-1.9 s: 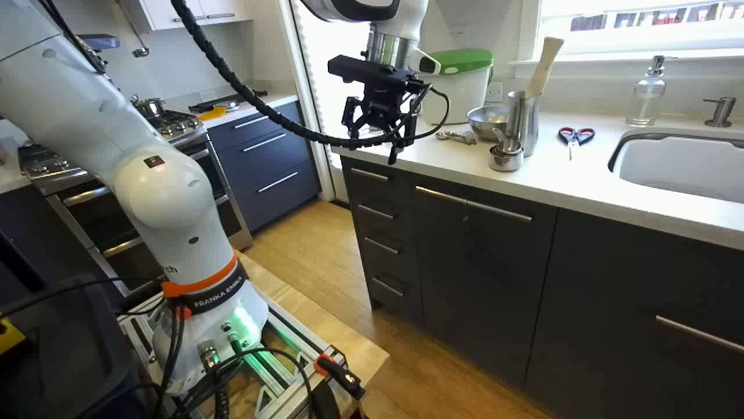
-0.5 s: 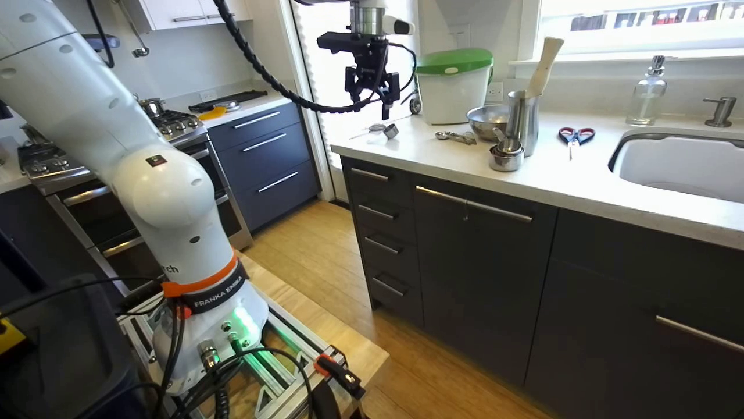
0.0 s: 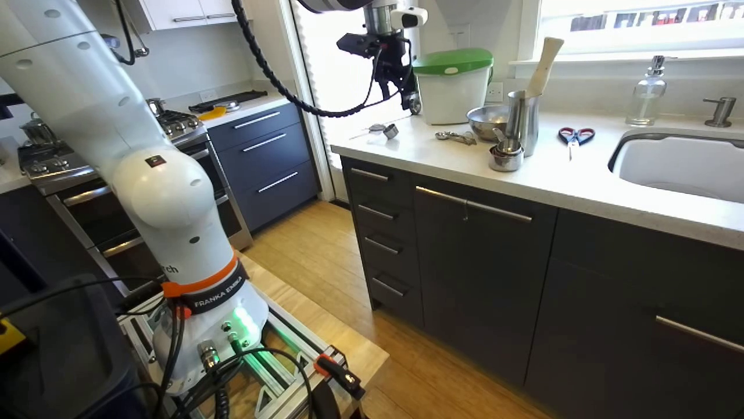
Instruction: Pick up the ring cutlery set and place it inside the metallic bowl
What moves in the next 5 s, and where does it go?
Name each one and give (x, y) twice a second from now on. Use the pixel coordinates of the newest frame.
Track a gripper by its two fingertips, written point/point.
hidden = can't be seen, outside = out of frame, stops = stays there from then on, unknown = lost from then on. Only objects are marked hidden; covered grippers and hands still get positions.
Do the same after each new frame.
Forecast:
gripper: (407, 109)/(388, 101) (422, 110)/(411, 106) (424, 111)/(413, 106) (423, 111)/(414, 107) (435, 118)/(429, 111) (448, 126)/(444, 119) (454, 131)/(450, 124) (462, 133)/(460, 129) (466, 135)/(464, 131) stops

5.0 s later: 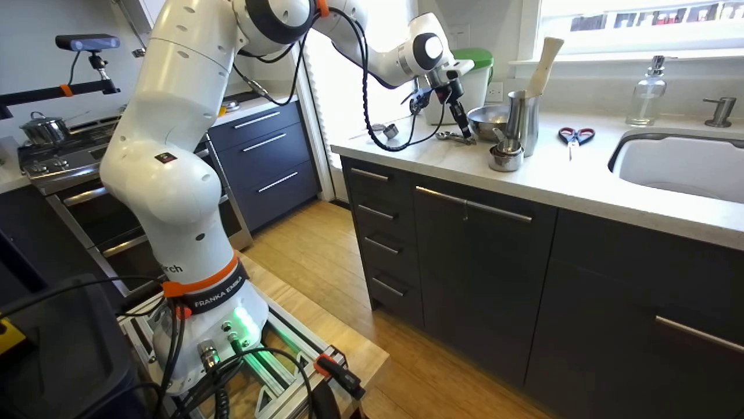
metal measuring spoons on a ring: (457, 137) (456, 136) (447, 134) (443, 129) (445, 123) (448, 112) (455, 92) (468, 80) (482, 86) (495, 93) (503, 100)
gripper: (468, 136)/(468, 136) (468, 132)/(468, 132) (454, 127)/(454, 127) (446, 114)/(446, 114) (442, 101)/(442, 100) (446, 87)/(446, 87) (451, 69)/(451, 68) (464, 55)/(464, 54) (480, 54)/(480, 53) (493, 65)/(493, 64) (504, 74)/(504, 73)

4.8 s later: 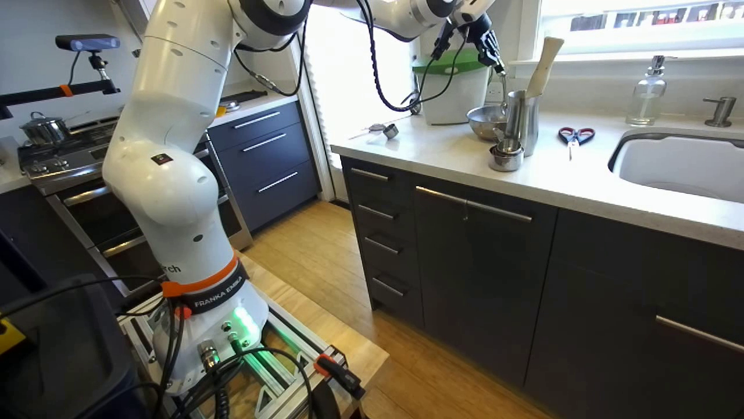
metal measuring spoons on a ring: (503, 97) (503, 104) (502, 112) (498, 113) (494, 115) (491, 117) (490, 119) stops
gripper: (501, 70)/(501, 69) (503, 81)/(503, 80) (500, 88)/(500, 87) (495, 93)/(495, 93) (489, 96)/(490, 95) (483, 100)/(483, 100) (477, 106)/(478, 106) (476, 109)/(476, 109) (473, 112)/(473, 111) (472, 114)/(472, 110) (468, 110)/(470, 104)

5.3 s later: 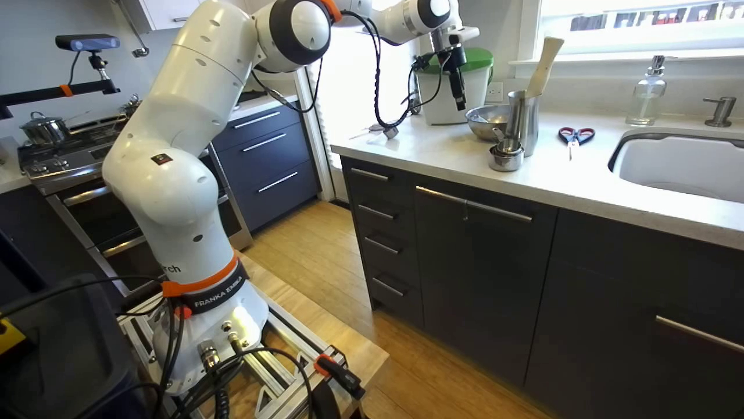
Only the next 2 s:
gripper: (463, 109)/(463, 104) (447, 107)/(443, 103) (438, 98)/(428, 95) (425, 85)/(408, 84) (409, 80)/(388, 81)

